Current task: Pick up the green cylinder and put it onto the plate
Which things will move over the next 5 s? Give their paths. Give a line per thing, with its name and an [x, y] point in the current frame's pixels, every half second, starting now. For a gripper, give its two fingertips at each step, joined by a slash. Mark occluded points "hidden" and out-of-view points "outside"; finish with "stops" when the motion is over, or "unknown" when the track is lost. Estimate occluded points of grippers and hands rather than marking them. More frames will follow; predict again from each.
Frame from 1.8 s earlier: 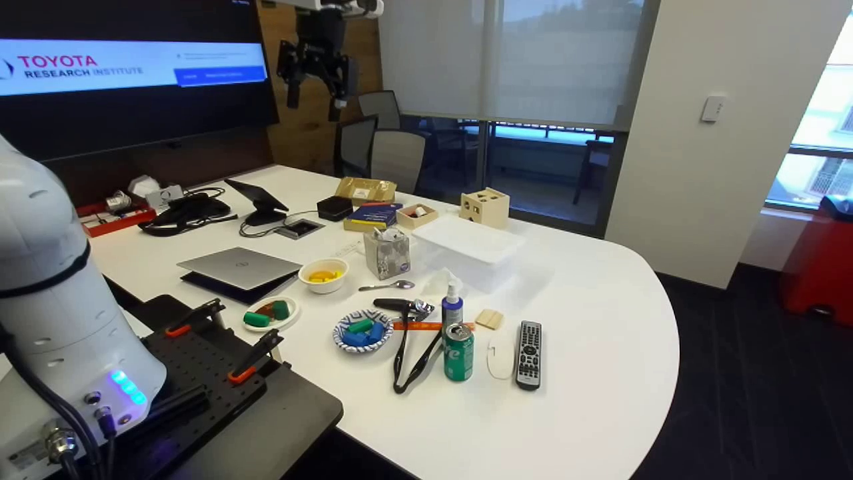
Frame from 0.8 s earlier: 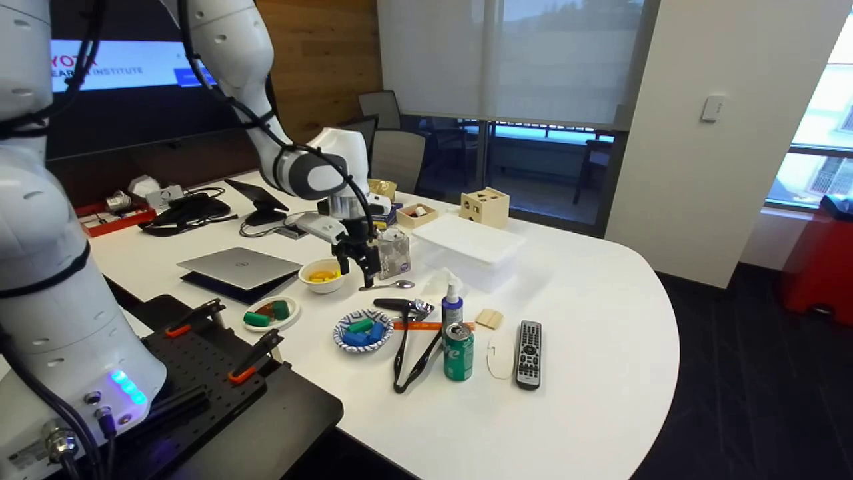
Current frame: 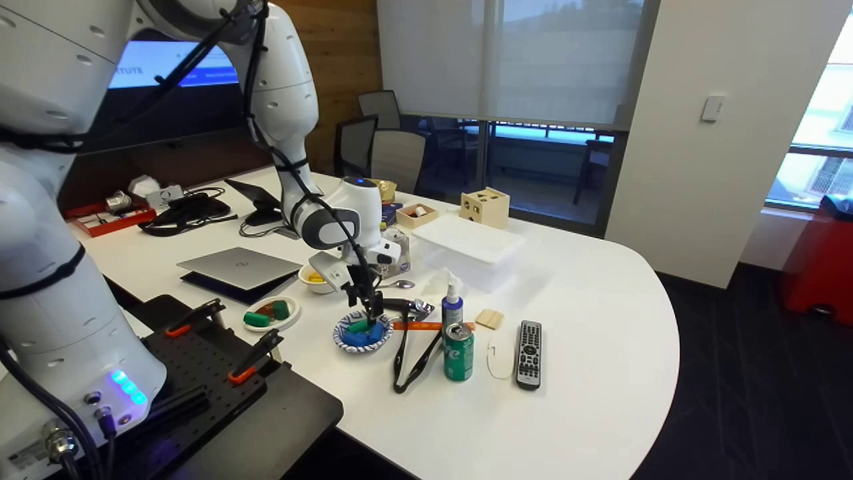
gripper: [372, 324]/[354, 306] [375, 331]/[357, 313] [377, 334]/[359, 316] [376, 338]/[359, 320] [366, 338]/[352, 322] [363, 334]/[350, 319] [360, 337]/[351, 326] [361, 339]/[351, 327] [357, 340]/[353, 334] [359, 339]/[354, 333] [368, 325]/[363, 319]

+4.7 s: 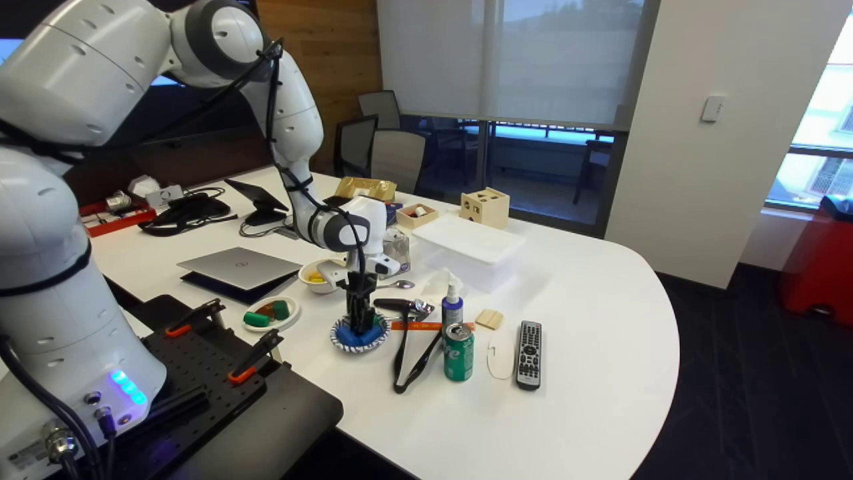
green cylinder: [368, 321] [373, 317] [375, 319] [375, 319] [375, 319] [374, 319] [372, 321] [373, 319] [367, 299] [323, 284] [275, 287]
gripper: [360, 338]/[355, 332] [369, 316]/[363, 311] [363, 306]/[357, 301] [368, 316]/[353, 302] [378, 322]/[362, 307] [388, 322]/[374, 309] [386, 322]/[380, 317] [387, 322]/[381, 317] [380, 299]/[374, 294] [336, 283]/[328, 279] [289, 285]/[281, 280]

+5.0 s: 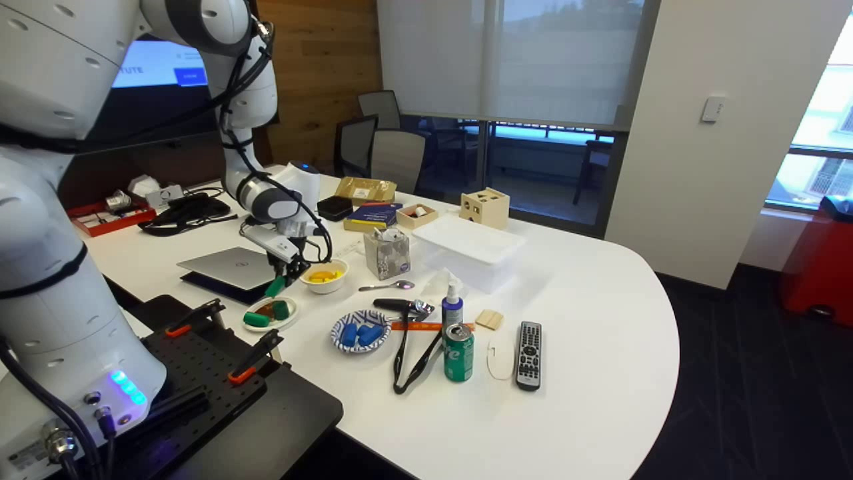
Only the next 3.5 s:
green cylinder: [275, 287] [263, 290] [273, 299] [281, 301] [289, 300] stops
gripper: [289, 285]/[281, 280] [272, 289]/[264, 284] [288, 297]/[280, 292] [295, 300]/[285, 294] [304, 303]/[281, 289] [313, 296]/[289, 283] [318, 274]/[293, 262] [318, 257]/[293, 244]

